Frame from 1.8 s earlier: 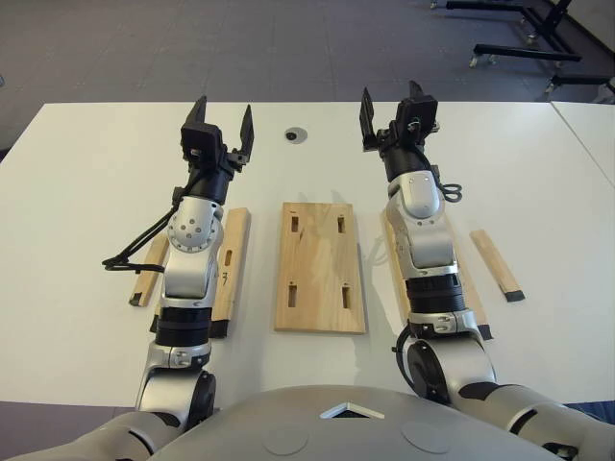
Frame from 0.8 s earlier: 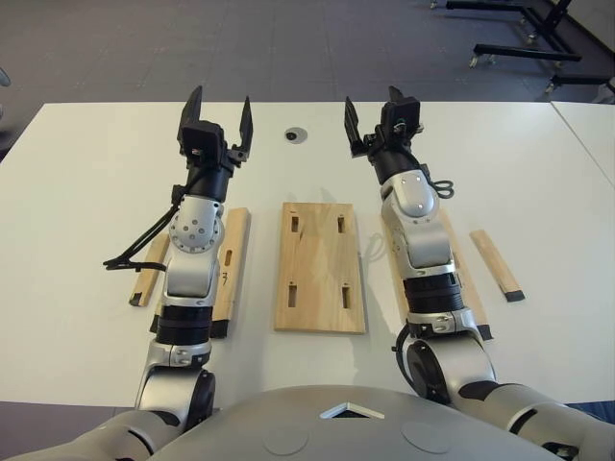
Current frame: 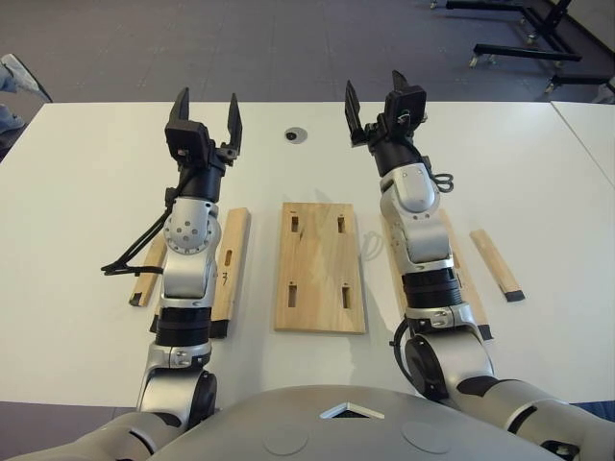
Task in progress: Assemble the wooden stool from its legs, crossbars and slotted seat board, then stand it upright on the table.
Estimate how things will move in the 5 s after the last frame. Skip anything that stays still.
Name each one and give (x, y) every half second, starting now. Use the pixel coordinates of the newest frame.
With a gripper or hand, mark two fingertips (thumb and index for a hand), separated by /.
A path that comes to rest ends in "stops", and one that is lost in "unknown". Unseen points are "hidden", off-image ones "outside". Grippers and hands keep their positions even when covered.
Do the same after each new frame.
short wooden crossbar: (497, 265) hidden (497, 265) (472, 218) (448, 172) (424, 125) (330, 138) (293, 146) (289, 146) (289, 146) (271, 142)
wooden leg marked 1: (457, 276) (457, 276) (457, 276) (452, 275) (446, 274) (440, 273) hidden hidden hidden hidden hidden
left gripper: (187, 86)/(234, 92) (176, 102)/(223, 106) (150, 128)/(202, 126) (147, 117)/(197, 114) (143, 107)/(192, 102) (140, 96)/(187, 90) (242, 97)/(260, 91) (281, 117)/(299, 109) (285, 122)/(300, 115) (286, 122)/(296, 117) (265, 120)/(277, 113)
right gripper: (348, 80)/(394, 70) (434, 112)/(480, 107) (476, 211)/(514, 200) (456, 186)/(488, 177) (437, 160)/(461, 154) (417, 134)/(434, 132) (324, 151)/(340, 136) (292, 164)/(306, 146) (289, 164)/(304, 147) (289, 164)/(306, 146) (310, 155)/(340, 129)

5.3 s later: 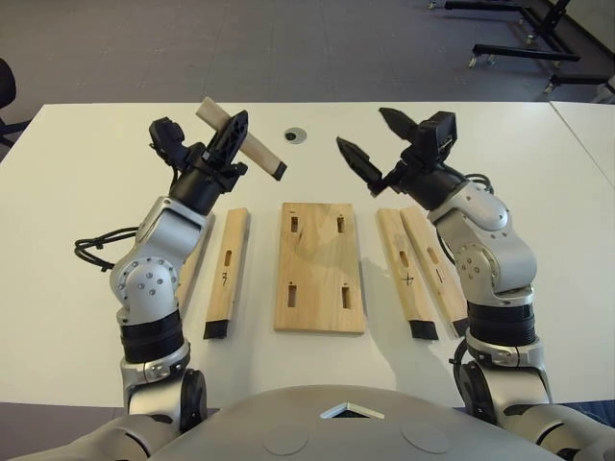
short wooden crossbar: (242, 139) (200, 179) (170, 208) (166, 229) (167, 234) (168, 237) (175, 236) (181, 240) (184, 239) (183, 235) (189, 231)
wooden leg marked 2: (184, 270) (184, 270) (184, 270) (184, 270) (185, 271) (186, 273) (187, 272) (190, 274) (193, 273) (194, 270) (196, 264)
left gripper: (234, 118)/(246, 110) (198, 158)/(209, 155) (168, 187)/(179, 186) (161, 208)/(172, 207) (163, 213)/(173, 212) (164, 216)/(175, 215) (175, 216)/(185, 216) (182, 220)/(192, 221) (183, 232)/(204, 231) (166, 200)/(198, 200) (157, 133)/(187, 139)
right gripper: (337, 137)/(380, 109) (386, 112)/(440, 102) (390, 123)/(443, 116) (385, 129)/(439, 120) (384, 127)/(437, 117) (382, 122)/(436, 112) (381, 123)/(432, 113) (381, 124)/(431, 115) (379, 120)/(431, 110) (377, 120)/(428, 112) (374, 123)/(424, 118)
hand on the right: outside outside (23, 90)/(30, 96) (25, 105)/(34, 109) outside outside outside (2, 119)/(9, 123) (0, 122)/(6, 126) stops

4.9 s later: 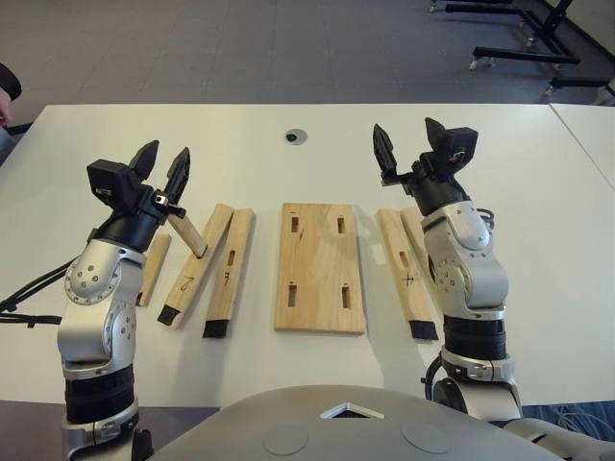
short wooden crossbar: (189, 231) (189, 231) (189, 231) (188, 231) (187, 230) (187, 230) (187, 230) (179, 220) (162, 210) (152, 171) (179, 149)
wooden leg marked 2: (196, 264) (196, 264) (196, 264) (197, 263) (198, 261) (198, 261) (198, 261) (191, 249) (187, 235) (204, 191) (249, 171)
left gripper: (158, 140)/(187, 147) (155, 102)/(185, 106) (178, 118)/(206, 123) (143, 108)/(174, 113) (109, 98)/(143, 104) (135, 224)/(159, 231) (185, 258)/(209, 274) (177, 249)/(200, 261) (170, 239)/(194, 248) (184, 205)/(209, 213) (222, 193)/(246, 205)
right gripper: (376, 123)/(426, 117) (368, 124)/(417, 119) (369, 125)/(419, 120) (372, 126)/(422, 121) (376, 128)/(426, 123) (382, 132)/(431, 128) (381, 135)/(430, 132) (379, 135)/(430, 131) (378, 137)/(428, 132) (362, 133)/(406, 127) (347, 119)/(372, 111)
hand on the right: (0, 120)/(4, 125) (0, 121)/(5, 125) (32, 116)/(47, 125) (88, 75)/(101, 84) (145, 34)/(156, 42) (0, 10)/(6, 12) outside outside outside outside outside

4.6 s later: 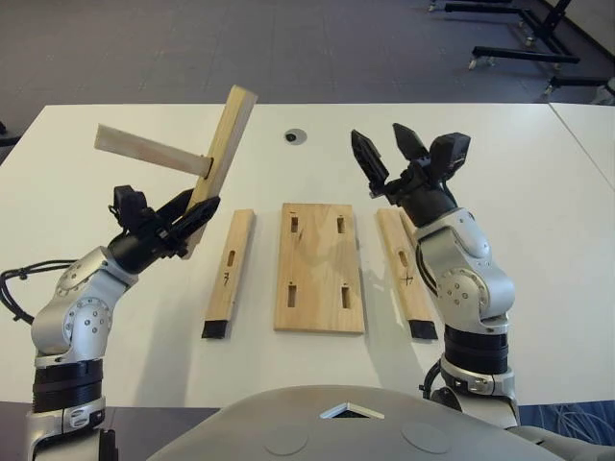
short wooden crossbar: (154, 151) (186, 148) (218, 146) (237, 146) (255, 142) (318, 139) (323, 175) (325, 181) (322, 187) (317, 189) (316, 188)
wooden leg marked 2: (216, 171) (258, 171) (299, 170) (324, 170) (338, 160) (381, 150) (377, 178) (379, 184) (376, 188) stops
slotted wooden seat board: (319, 267) (319, 267) (319, 267) (319, 267) (319, 267) (319, 267) (316, 268) (310, 272) (304, 275) stops
left gripper: (195, 188)/(220, 197) (229, 194)/(252, 208) (263, 199)/(284, 218) (282, 203)/(301, 225) (278, 201)/(293, 222) (273, 202)/(286, 219) (279, 208)/(294, 226) (279, 202)/(295, 219) (281, 200)/(298, 217) stops
right gripper: (353, 130)/(394, 123) (345, 116)/(367, 107) (338, 102)/(340, 92) (331, 96)/(324, 84) (341, 94)/(340, 81) (371, 112)/(380, 92) (357, 163)/(366, 137) (364, 168)/(370, 145) (364, 172)/(367, 150) (353, 183)/(356, 155) (344, 189)/(351, 148)

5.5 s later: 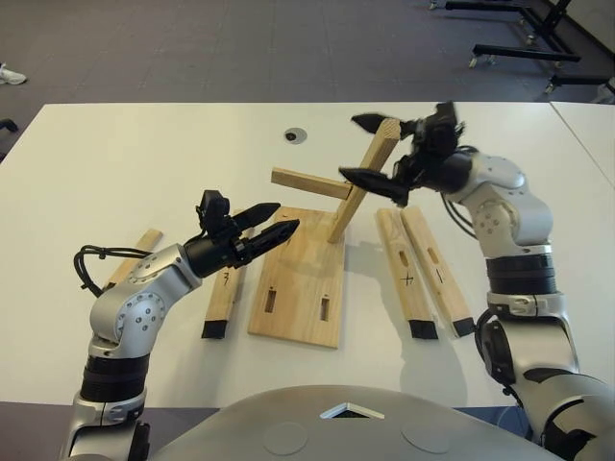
wooden leg marked 1: (436, 272) (436, 272) (436, 272) (436, 272) (436, 272) (430, 273) (456, 140) (421, 37) (252, 108) (251, 118) (250, 128)
left gripper: (281, 205)/(300, 222) (258, 200)/(280, 214) (211, 192)/(243, 197) (187, 193)/(225, 193) (180, 194)/(218, 192) (176, 189)/(214, 187) (192, 161)/(224, 168) (259, 90)/(264, 125) (288, 95)/(286, 126) (294, 109)/(296, 136) (300, 122)/(306, 146)
right gripper: (338, 170)/(351, 118) (417, 104)/(439, 69) (444, 177)/(477, 172) (426, 249)/(471, 241) (420, 279)/(456, 269) (417, 280)/(443, 274) (443, 148)/(473, 148) (417, 38)/(447, 29) (303, 186)/(316, 141) (331, 171)/(331, 124) (359, 157)/(346, 106)

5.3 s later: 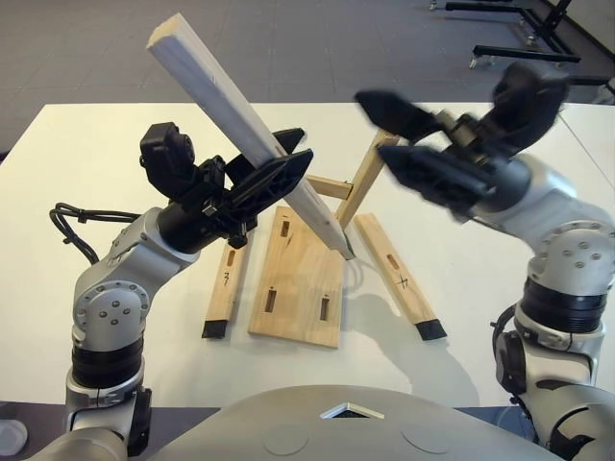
short wooden crossbar: (311, 183) (311, 183) (311, 183) (311, 183) (311, 183) (311, 183) (311, 183) (311, 183) (308, 190) (304, 199) (302, 205)
wooden leg marked 1: (250, 134) (237, 159) (230, 176) (229, 180) (226, 184) (223, 188) (226, 192) (232, 195) (233, 201) (232, 208) (232, 212)
wooden leg marked 2: (364, 181) (364, 181) (364, 181) (364, 181) (364, 181) (364, 181) (364, 181) (364, 181) (361, 184) (356, 188) (354, 191)
slotted wooden seat board: (301, 277) (301, 277) (301, 277) (301, 277) (301, 277) (301, 277) (301, 277) (301, 277) (305, 285) (311, 296) (314, 303)
left gripper: (304, 131)/(312, 152) (275, 153)/(285, 176) (257, 167)/(268, 191) (256, 170)/(265, 191) (256, 174)/(263, 197) (256, 179)/(261, 203) (259, 185)/(262, 211) (265, 189)/(267, 215) (265, 195)/(267, 221) (264, 203)/(267, 228) (263, 207)/(266, 232)
right gripper: (376, 148)/(355, 95) (417, 81)/(392, 36) (431, 48)/(403, 3) (406, 65)/(380, 10) (394, 85)/(373, 22) (383, 105)/(366, 34) (377, 119)/(361, 43) (375, 126)/(358, 49) (374, 130)/(357, 53) (374, 135)/(356, 57) (374, 137)/(356, 60)

